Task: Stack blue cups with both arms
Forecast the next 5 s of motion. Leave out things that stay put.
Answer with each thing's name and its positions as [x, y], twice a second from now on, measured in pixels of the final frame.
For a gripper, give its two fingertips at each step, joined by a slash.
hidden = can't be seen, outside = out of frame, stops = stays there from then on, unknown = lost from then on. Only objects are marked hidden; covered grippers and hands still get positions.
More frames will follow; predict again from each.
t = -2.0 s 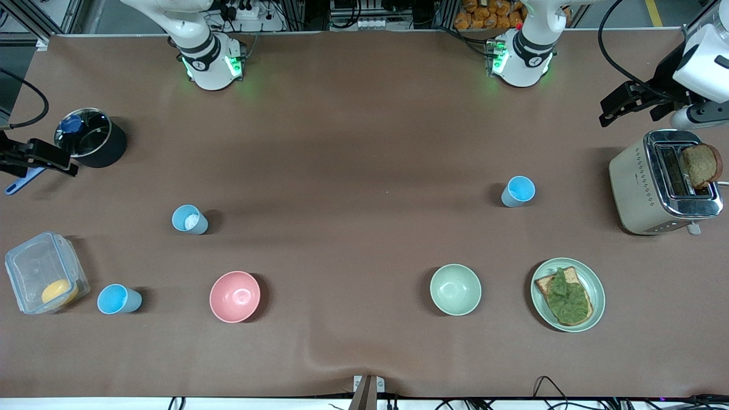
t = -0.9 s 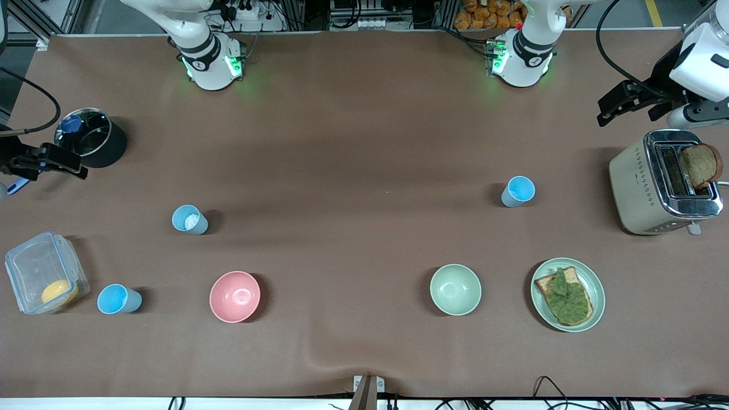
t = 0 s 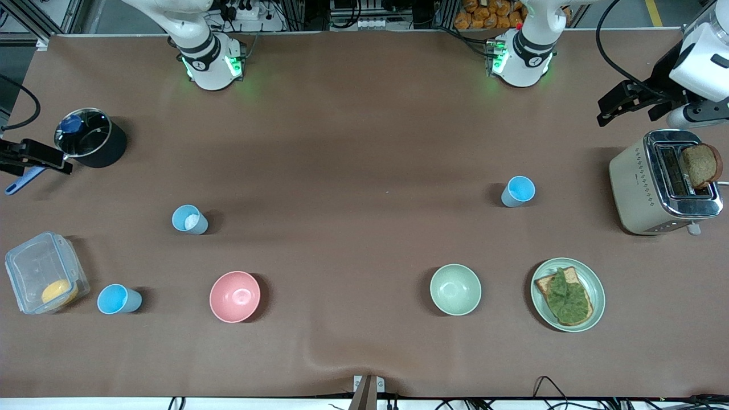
robot's right gripper: [24, 171]/[69, 170] [29, 169]/[72, 168] [30, 169]/[74, 167] [27, 171]/[71, 170] [16, 166]/[62, 164] [8, 166]/[57, 162] [14, 167]/[62, 162] [94, 197]/[133, 191] [174, 215]/[205, 210] [189, 216]/[214, 213] [202, 218]/[206, 217]

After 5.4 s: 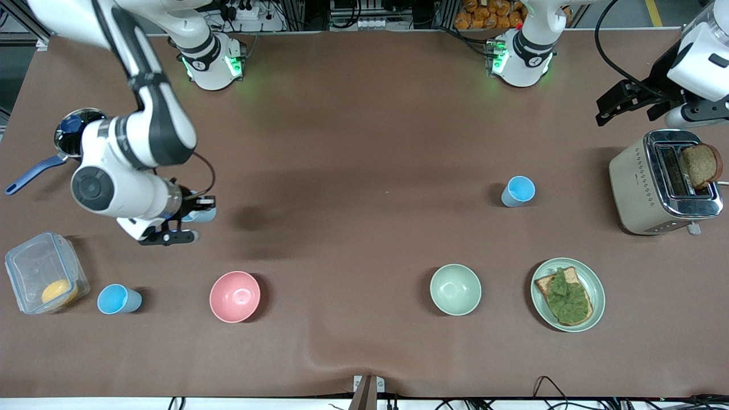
pale blue cup: [198, 210] [290, 192] [383, 174] [395, 157] [382, 179] stops
robot's left gripper: [600, 122]/[647, 117] [600, 122]/[647, 117] [600, 122]/[647, 117] [599, 122]/[646, 117] [599, 122]/[646, 117] [598, 122]/[645, 117] [595, 122]/[642, 117] [587, 140]/[633, 135] [586, 155]/[631, 150] [572, 166]/[614, 161] [547, 180]/[586, 177]
robot's right gripper: [207, 206]/[208, 205] [330, 183]/[331, 183] [394, 172]/[395, 172] [406, 156]/[407, 156] [391, 177]/[394, 177] [371, 169]/[399, 174] [281, 188]/[317, 196] [156, 173]/[195, 178] [92, 141]/[139, 141] [72, 137]/[121, 135] [41, 143]/[91, 139]

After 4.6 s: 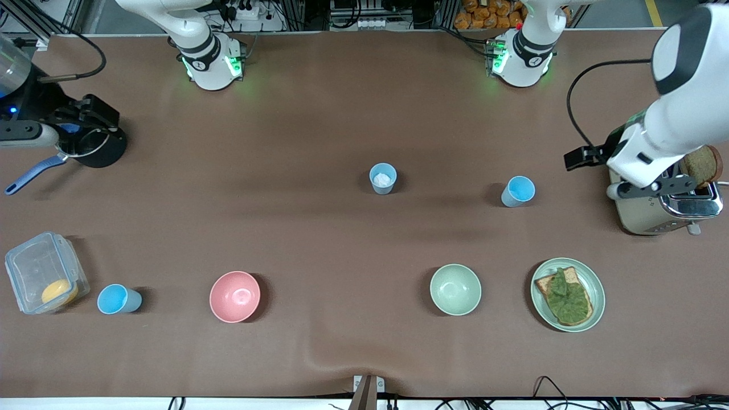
bright blue cup: [518, 191] [518, 191] [518, 191] [518, 191] [518, 191] [518, 191] [518, 191] [518, 191] [511, 193] [476, 182] [435, 167]
robot's left gripper: [569, 167]/[611, 163] [541, 183]/[579, 181] [499, 193]/[531, 195] [499, 191]/[531, 195] [494, 188]/[525, 190] [491, 189]/[521, 191] [490, 191]/[519, 192] [500, 193]/[513, 195] [501, 198]/[502, 198] [483, 189]/[484, 190] [422, 157]/[423, 157]
robot's right gripper: [68, 138]/[117, 135] [35, 144]/[85, 140] outside/[32, 147] outside/[45, 146] [0, 150]/[48, 146] [0, 149]/[49, 145] [13, 144]/[60, 141] [17, 141]/[64, 138] stops

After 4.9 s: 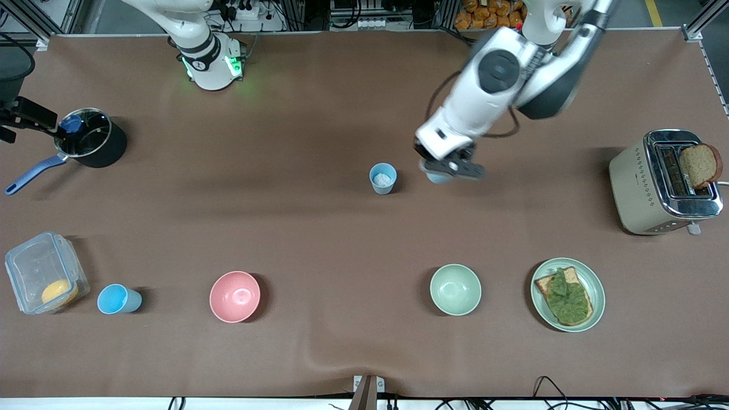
bright blue cup: [439, 167] [414, 162] [389, 157] [385, 163] [385, 168] stops
robot's left gripper: [430, 162]/[431, 163] [395, 142]/[396, 142] [372, 151]/[373, 151] [370, 161]/[371, 161] [371, 167]/[372, 167] [370, 168]/[372, 168] [367, 169]/[378, 170] [379, 176]/[411, 176] [466, 165]/[504, 164] [557, 137]/[603, 133] [612, 122]/[658, 122]

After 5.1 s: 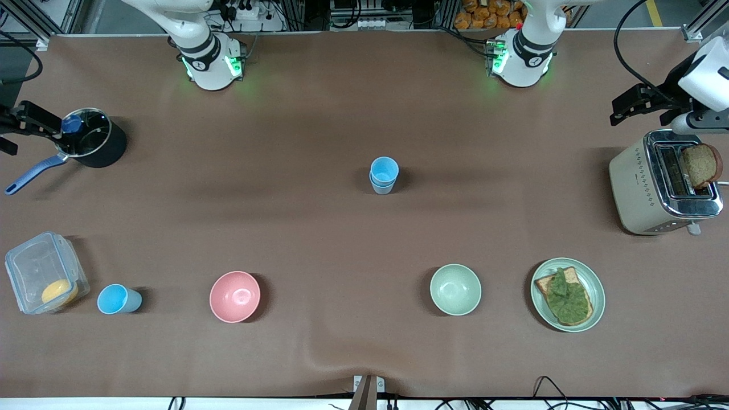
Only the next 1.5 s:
robot's left gripper: [613, 122]/[659, 121] [618, 114]/[666, 114] [627, 124]/[675, 123] [628, 128]/[676, 128]

